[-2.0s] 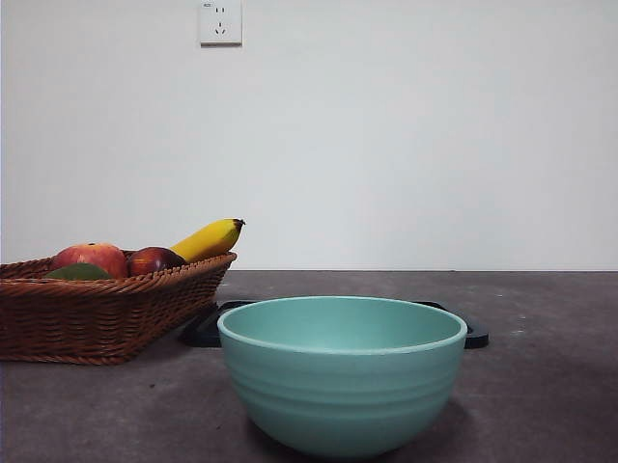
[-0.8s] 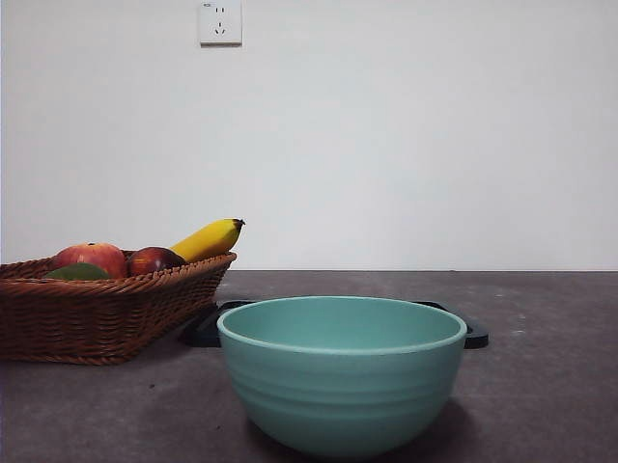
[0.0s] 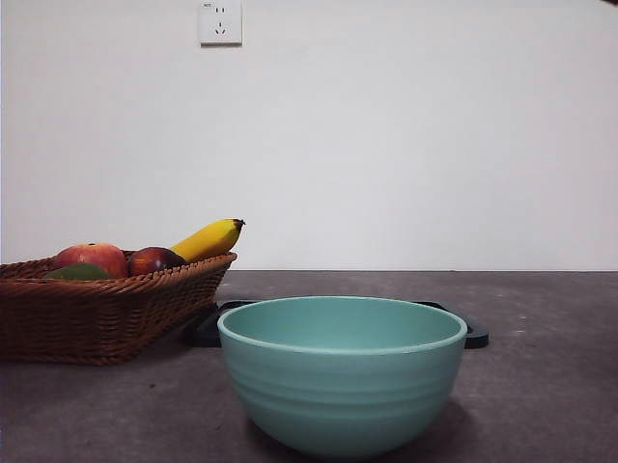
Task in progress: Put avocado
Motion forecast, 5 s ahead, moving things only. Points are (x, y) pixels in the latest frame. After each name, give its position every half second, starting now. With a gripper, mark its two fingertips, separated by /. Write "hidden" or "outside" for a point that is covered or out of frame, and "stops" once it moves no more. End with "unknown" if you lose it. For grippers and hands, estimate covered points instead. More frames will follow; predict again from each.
green avocado: (77, 288) (77, 288) (77, 288) (77, 288) (77, 289) (72, 290) (66, 265) (113, 178) (229, 160) (332, 290) (342, 342)
left gripper: outside outside (1, 87)/(40, 56) (15, 199)/(91, 182) (45, 269)/(116, 264) (38, 298)/(106, 297) (36, 270)/(106, 279) (85, 184)/(160, 186) (204, 176)/(285, 166) (309, 301)/(391, 302) (323, 359)/(402, 355)
right gripper: (611, 2)/(616, 63) (609, 28)/(616, 106) stops

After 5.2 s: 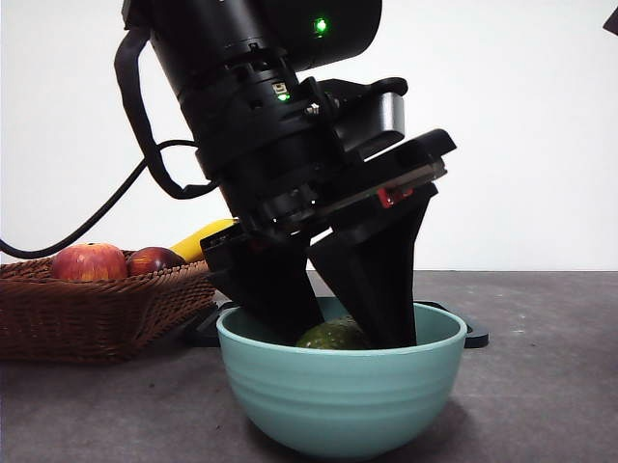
green avocado: (346, 361) (354, 359) (354, 359) (354, 359) (354, 359) (353, 358) (342, 337) (327, 212) (337, 284) stops
teal bowl: (342, 374) (342, 374) (342, 374) (342, 374) (342, 374) (340, 374) (331, 353) (320, 219) (333, 290) stops
left gripper: (328, 380)/(407, 374) (253, 165)/(317, 136) (98, 100)/(144, 41) (35, 141)/(68, 43) (32, 143)/(62, 45) (32, 143)/(62, 45) (32, 143)/(62, 45) (32, 143)/(62, 45) (32, 143)/(62, 45) (31, 143)/(61, 45) (43, 137)/(72, 42)
right gripper: (605, 30)/(616, 108) (605, 30)/(616, 108) (571, 38)/(594, 113) (474, 117)/(518, 170) (388, 271)/(432, 284) (381, 326)/(408, 326) (380, 311)/(394, 309) (368, 203)/(378, 202) (374, 276)/(382, 275) (370, 232)/(390, 236) (433, 48)/(459, 64)

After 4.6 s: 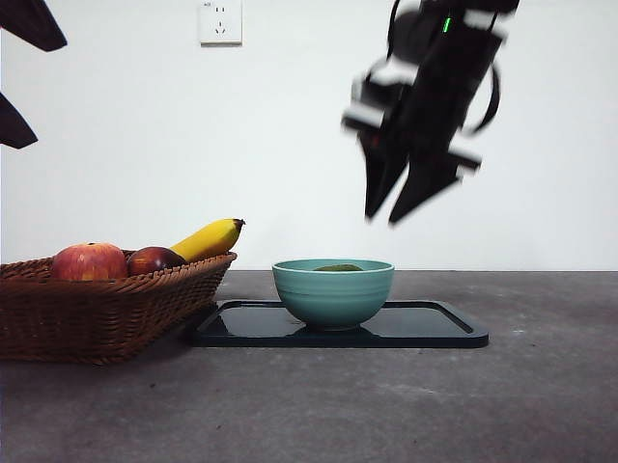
left gripper: (31, 143)/(61, 45) (46, 135)/(75, 40) (48, 133)/(78, 40) (53, 114)/(70, 64) (56, 102)/(68, 77) (58, 95)/(67, 85) outside outside outside outside outside
right gripper: (369, 218)/(392, 224) (453, 4)/(479, 23) (574, 35)/(592, 69) (569, 28)/(579, 49) (571, 32)/(579, 47) (572, 35)/(578, 45) (572, 35)/(578, 45) (572, 35)/(578, 45) (572, 35)/(578, 45) (583, 21)/(591, 29) outside

